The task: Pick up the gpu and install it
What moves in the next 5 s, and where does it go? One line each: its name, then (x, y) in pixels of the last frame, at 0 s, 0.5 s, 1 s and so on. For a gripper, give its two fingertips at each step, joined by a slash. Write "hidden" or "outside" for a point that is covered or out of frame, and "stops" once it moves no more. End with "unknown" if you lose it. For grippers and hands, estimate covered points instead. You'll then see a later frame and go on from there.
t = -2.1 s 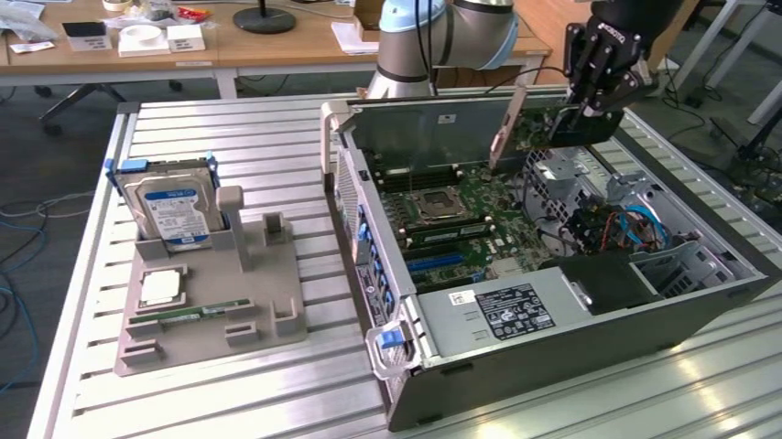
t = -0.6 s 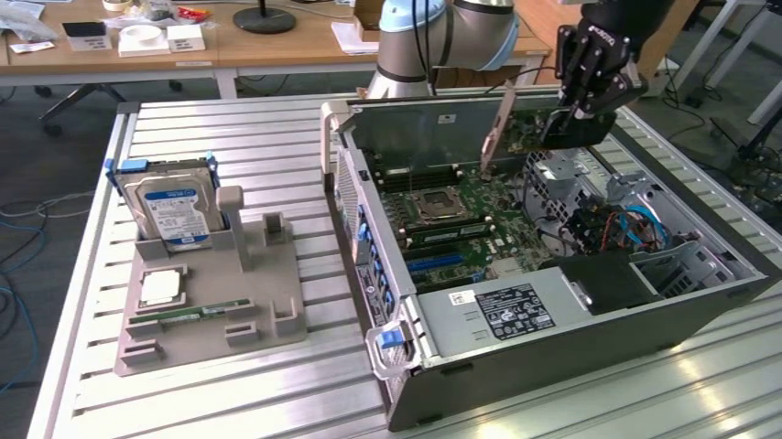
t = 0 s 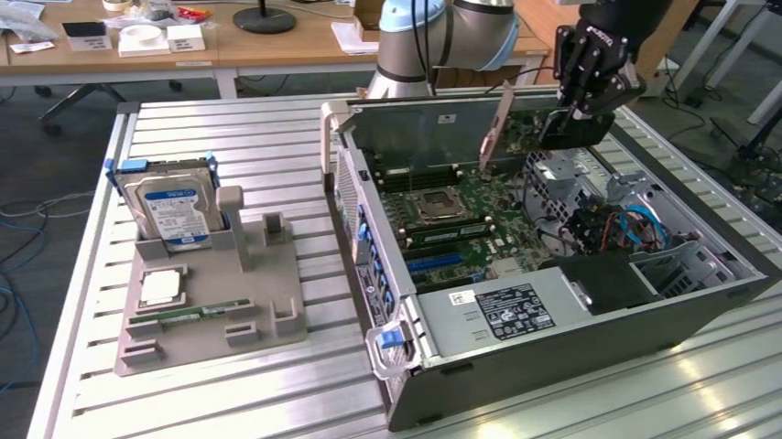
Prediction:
graphics card with metal bracket: (546, 129) (545, 130) (545, 130) (545, 131) (545, 132) (544, 132) (544, 133) (544, 134) (542, 137) (538, 143) (535, 148)
black robot gripper: (574, 119)/(568, 112) (574, 121)/(568, 113) (574, 121)/(568, 113) (574, 121)/(568, 114) (573, 122)/(567, 114) (573, 122)/(567, 115) (573, 123)/(567, 116) (572, 124)/(566, 117) (570, 128)/(564, 121) (566, 134)/(560, 127) (563, 140)/(557, 133)

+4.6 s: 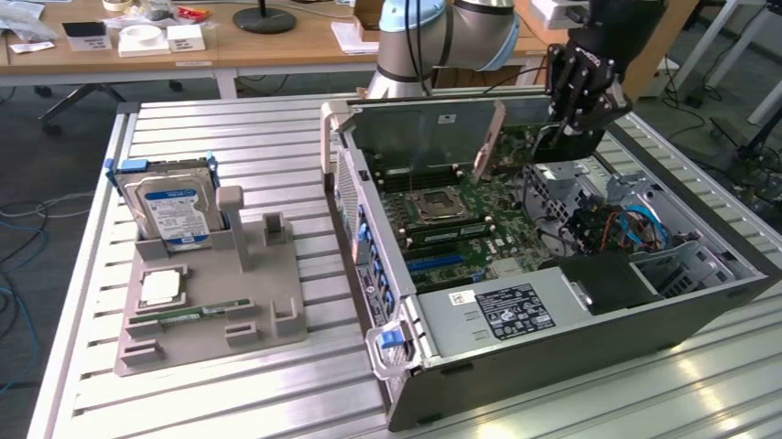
graphics card with metal bracket: (538, 144) (535, 149) (531, 154) (528, 157) (524, 160) (521, 163) (518, 166) (515, 170) stops
black robot gripper: (566, 135)/(560, 128) (562, 141)/(556, 134) (558, 146)/(552, 139) (554, 149)/(549, 142) (550, 152)/(545, 145) (547, 156)/(542, 148) (544, 159)/(539, 152) (541, 163)/(536, 155) stops

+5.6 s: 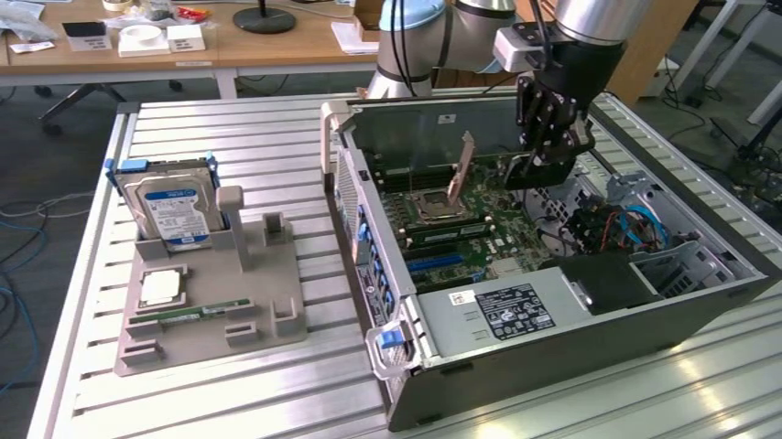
graphics card with metal bracket: (511, 173) (511, 173) (510, 174) (508, 176) (506, 178) (501, 182) (496, 186) (492, 190) (487, 194) (482, 199) (477, 203)
black robot gripper: (536, 166)/(532, 159) (536, 166)/(532, 159) (536, 168)/(531, 160) (534, 169)/(529, 162) (532, 171)/(527, 163) (526, 175)/(521, 168) (521, 180)/(516, 172) (515, 184)/(510, 177) (510, 188)/(505, 181) (505, 192)/(500, 185) (500, 196)/(495, 189)

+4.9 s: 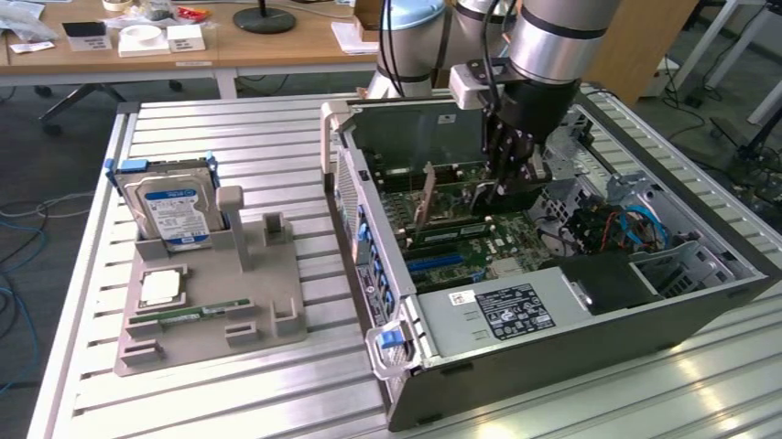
graphics card with metal bracket: (478, 202) (475, 205) (473, 207) (470, 209) (468, 211) (466, 213) (464, 214) (463, 216) (461, 218) (458, 221) (456, 224)
black robot gripper: (501, 195)/(496, 188) (498, 199)/(493, 192) (495, 201)/(491, 194) (492, 204)/(488, 196) (490, 206)/(486, 199) (488, 208)/(484, 201) (486, 210)/(482, 202) (484, 211)/(480, 204) (482, 214)/(478, 206) (479, 217)/(475, 210) (476, 220)/(472, 213)

